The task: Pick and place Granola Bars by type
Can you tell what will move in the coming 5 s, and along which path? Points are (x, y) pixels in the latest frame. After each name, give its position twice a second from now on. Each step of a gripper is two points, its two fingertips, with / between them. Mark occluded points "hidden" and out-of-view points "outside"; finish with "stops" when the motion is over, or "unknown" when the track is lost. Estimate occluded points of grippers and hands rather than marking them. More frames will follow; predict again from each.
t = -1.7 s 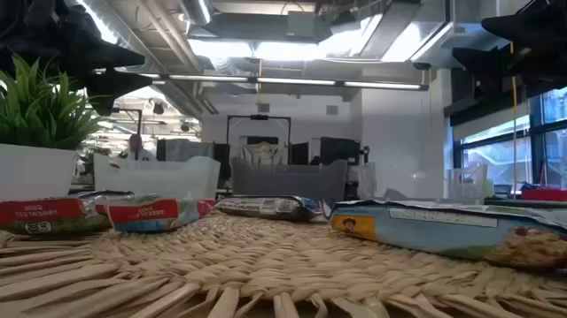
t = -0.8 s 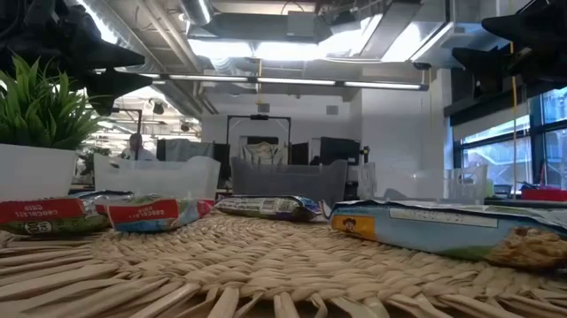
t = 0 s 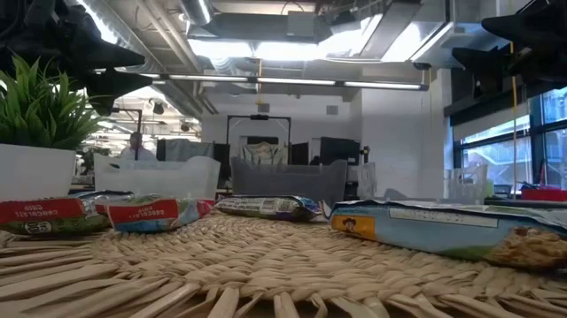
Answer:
red and blue granola bar: hidden hidden hidden hidden hidden hidden hidden (526, 202) (468, 142) (422, 107) (417, 134)
robot's right gripper: (480, 27)/(452, 54) (466, 33)/(445, 58) (444, 37)/(438, 59) (429, 60)/(437, 77) (498, 133)/(509, 137) (516, 203)/(528, 201) (533, 232)/(541, 226) (534, 228)/(537, 226) (441, 146)/(446, 148) (393, 97)/(397, 97) (397, 149)/(400, 147)

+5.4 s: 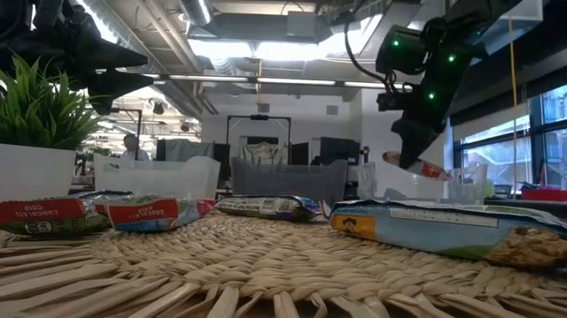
red and blue granola bar: (416, 166) (423, 178) (419, 187) (416, 197) stops
robot's left gripper: (153, 81)/(148, 64) (154, 82)/(149, 65) (154, 82)/(149, 65) (155, 58)/(149, 38) (178, 42)/(174, 21) (248, 41)/(239, 25) (261, 141)/(247, 136) (264, 158)/(254, 155) (285, 140)/(272, 135) (286, 141)/(271, 133) (278, 179)/(259, 176)
robot's right gripper: (401, 168)/(404, 165) (409, 179)/(412, 176) (408, 181)/(413, 176) (363, 132)/(371, 133) (340, 92)/(348, 98) (386, 60)/(392, 71) (393, 56)/(399, 67) stops

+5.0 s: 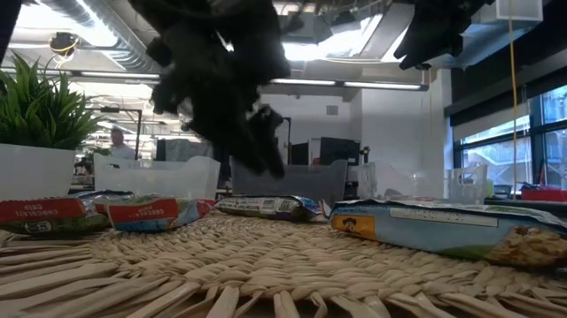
dark green and purple granola bar: (268, 208) (268, 206) (269, 204) (274, 182) (280, 159) (284, 160) (285, 184) (285, 196) stops
robot's left gripper: (278, 179)/(259, 176) (269, 208)/(253, 210) (265, 208)/(257, 210) (288, 116)/(286, 114) (285, 135)/(288, 134) (280, 165)/(282, 165) (280, 164)/(282, 164) (281, 150)/(289, 150) (246, 79)/(248, 57) (105, 50)/(93, 5) outside

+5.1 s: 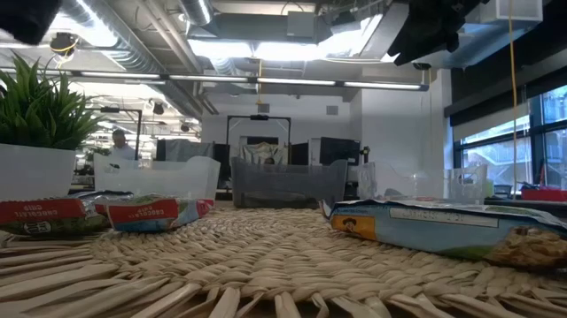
light blue granola bar: hidden hidden hidden (3, 189) (82, 135) (161, 80) (162, 121) (163, 162) (163, 186) (163, 192) (163, 193)
robot's left gripper: outside outside outside outside (157, 43)/(161, 37) (168, 84)/(171, 84) (161, 140)/(164, 141) (165, 176)/(166, 178) (164, 180)/(164, 182) (159, 177)/(160, 181) (141, 125)/(148, 123)

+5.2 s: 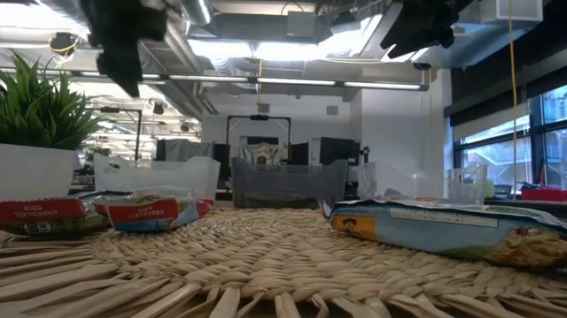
dark and silver granola bar: hidden hidden hidden hidden hidden hidden hidden hidden hidden (215, 15) (257, 64)
robot's left gripper: (135, 96)/(138, 82) (77, 49)/(59, 7) outside outside outside outside outside outside (99, 0)/outside (222, 12)/(226, 5) (268, 67)/(271, 64)
robot's right gripper: (382, 49)/(389, 58) (382, 49)/(389, 58) (382, 49)/(389, 58) (382, 48)/(389, 58) (383, 48)/(389, 58) (383, 48)/(389, 58) (383, 48)/(389, 58) (383, 48)/(389, 58) (381, 46)/(387, 57) (377, 41)/(384, 53) (376, 38)/(383, 52)

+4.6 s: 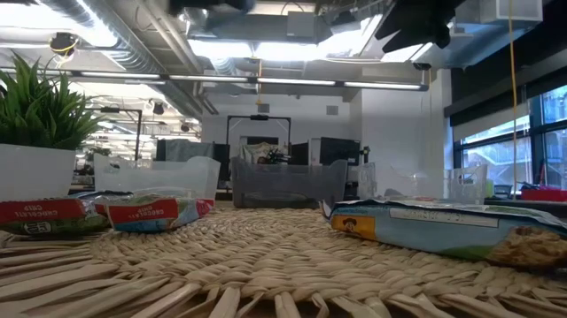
dark and silver granola bar: (215, 15) (268, 77) (284, 142) (287, 169) (287, 170) (288, 191) stops
red and blue granola bar: hidden hidden hidden hidden hidden hidden hidden hidden hidden (556, 147) (494, 124)
robot's left gripper: (242, 15)/(245, 10) (279, 76)/(282, 73) (295, 145)/(297, 144) (290, 170)/(292, 170) (290, 168)/(292, 169) (286, 169)/(291, 170) (290, 155)/(296, 155) (295, 133)/(300, 132) (294, 104)/(298, 102) (280, 112)/(285, 108) (285, 92)/(285, 77)
robot's right gripper: (376, 40)/(383, 52) (377, 36)/(384, 51) (398, 57)/(408, 73) (426, 59)/(440, 78) (494, 36)/(518, 59) outside outside outside outside outside (450, 100)/(454, 103)

